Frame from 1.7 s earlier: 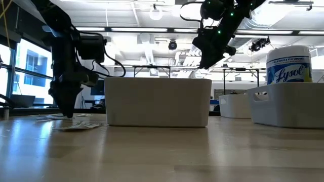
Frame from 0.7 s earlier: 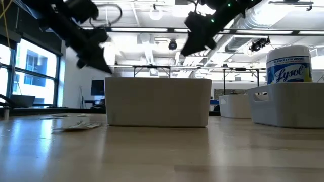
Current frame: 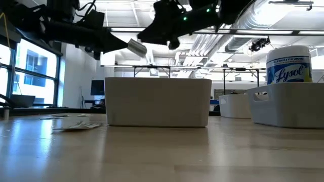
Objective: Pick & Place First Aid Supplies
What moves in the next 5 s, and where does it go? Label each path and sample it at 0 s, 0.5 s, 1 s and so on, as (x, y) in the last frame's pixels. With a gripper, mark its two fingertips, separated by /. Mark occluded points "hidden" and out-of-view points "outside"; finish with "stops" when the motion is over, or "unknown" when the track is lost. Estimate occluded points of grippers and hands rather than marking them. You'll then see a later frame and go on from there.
small white bandage packet: (137, 48) (137, 49) (138, 47) (147, 44) (196, 46) (279, 61) (313, 77) hidden hidden hidden hidden
robot's left gripper: (127, 44)/(127, 44) (127, 45)/(127, 45) (128, 40)/(128, 40) (127, 41)/(127, 40) (117, 42)/(117, 39) (114, 44)/(115, 41) (114, 45)/(115, 42) (113, 47)/(114, 45) (90, 81)/(94, 80) (85, 103)/(90, 104) (85, 109)/(90, 110)
robot's right gripper: (139, 36)/(142, 39) (135, 39)/(140, 41) (137, 48)/(140, 50) (138, 48)/(139, 48) (183, 49)/(183, 49) (282, 56)/(282, 56) (294, 94)/(294, 94) (269, 80)/(270, 80) (197, 35)/(199, 36) (187, 31)/(188, 32) (187, 31)/(188, 33)

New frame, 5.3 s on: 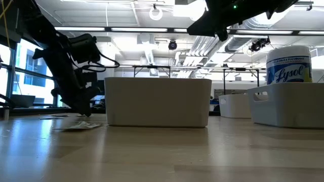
small white bandage packet: (84, 115) (84, 115) (92, 108) (126, 77) (143, 69) (152, 67) (193, 64) (280, 67) hidden hidden hidden
robot's left gripper: (83, 111)/(89, 113) (78, 114)/(78, 114) (93, 104)/(93, 104) (134, 70)/(134, 70) (135, 65)/(135, 65) (135, 65)/(135, 65) (128, 58)/(128, 55) (123, 63)/(122, 60) (119, 69)/(117, 66) (103, 78)/(99, 73) (83, 72)/(75, 65)
robot's right gripper: (187, 31)/(188, 33) (188, 35)/(190, 37) (188, 38)/(190, 40) (168, 40)/(168, 41) (144, 67)/(144, 65) (144, 70)/(144, 70) (189, 65)/(189, 65) (295, 72)/(295, 72) (286, 87)/(285, 85) (230, 57)/(231, 56) (176, 17)/(177, 18)

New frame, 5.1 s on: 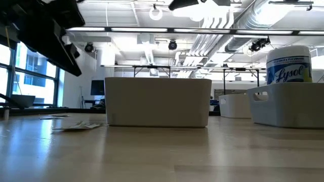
printed bandage packet: (79, 126) (79, 126) (79, 126) (79, 126) (79, 126) (79, 126) (79, 126) (76, 125) (75, 125) (74, 125) (73, 114)
robot's left gripper: (80, 69)/(72, 62) (72, 70)/(65, 64) (69, 79)/(61, 74) (73, 91)/(66, 88) (83, 108)/(82, 107) (89, 118)/(89, 118) (83, 125)/(82, 126) (80, 127)/(80, 127) (81, 127)/(81, 127) (82, 127)/(82, 127) (83, 112)/(83, 112)
robot's right gripper: (171, 10)/(172, 10) (155, 10)/(156, 12) (148, 30)/(149, 32) (143, 15)/(143, 19) outside outside outside outside outside (152, 29)/(155, 33) (152, 31)/(154, 35)

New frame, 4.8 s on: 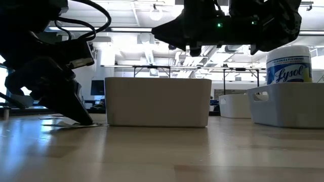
printed bandage packet: (73, 125) (74, 96) (97, 73) (123, 49) (134, 39) (137, 34) (169, 42) (219, 60) (270, 77) hidden hidden
robot's left gripper: (83, 121)/(83, 121) (82, 89)/(82, 89) (108, 23)/(108, 23) (133, 23)/(133, 23) (135, 19)/(135, 19) (137, 9)/(137, 9) (136, 9)/(136, 8) (124, 24)/(124, 21) (122, 31)/(123, 29) (122, 30)/(124, 27) (105, 49)/(107, 46)
robot's right gripper: (152, 31)/(154, 35) (152, 31)/(154, 35) (150, 24)/(151, 29) (138, 25)/(141, 36) (139, 32)/(143, 38) (137, 29)/(140, 33) (142, 31)/(142, 31) (195, 45)/(195, 45) (278, 74)/(278, 74) (294, 103)/(294, 103) (254, 53)/(253, 56)

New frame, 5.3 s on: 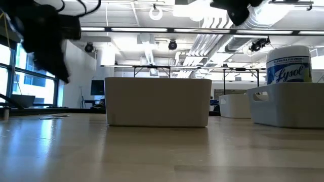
printed bandage packet: hidden hidden hidden hidden (29, 114) (81, 80) (134, 45) (139, 41) (194, 47) hidden hidden
robot's left gripper: (71, 77)/(71, 71) outside outside outside (28, 108)/(28, 108) (94, 54)/(94, 55) (126, 30)/(126, 30) (129, 27)/(129, 27) (123, 31)/(122, 31) (101, 51)/(99, 52) (105, 49)/(104, 50)
robot's right gripper: (212, 2)/(210, 8) (203, 2)/(202, 7) (203, 2)/(202, 8) (204, 3)/(203, 8) (202, 4)/(201, 9) (167, 19)/(169, 26) (135, 35)/(139, 38) (136, 43)/(136, 43) (159, 43)/(159, 43) (278, 72)/(278, 72) (301, 109)/(301, 108)

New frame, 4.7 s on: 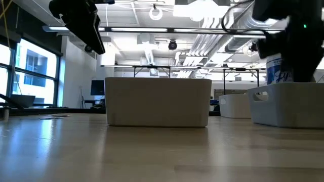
white paper bandage packet: hidden hidden hidden hidden hidden hidden hidden hidden (69, 41) (94, 36) (136, 41)
robot's left gripper: (104, 50)/(102, 51) (105, 48)/(103, 48) (15, 37)/outside outside outside outside outside outside (63, 24)/(63, 24) (89, 7)/(89, 7) (70, 6)/outside
robot's right gripper: (297, 92)/(297, 92) (296, 97)/(295, 97) (218, 31)/(219, 36) (196, 0)/(196, 6) (196, 0)/(197, 7) (197, 4)/(197, 10) (195, 0)/(195, 8) outside outside (91, 40)/(93, 38) (106, 53)/(106, 53)

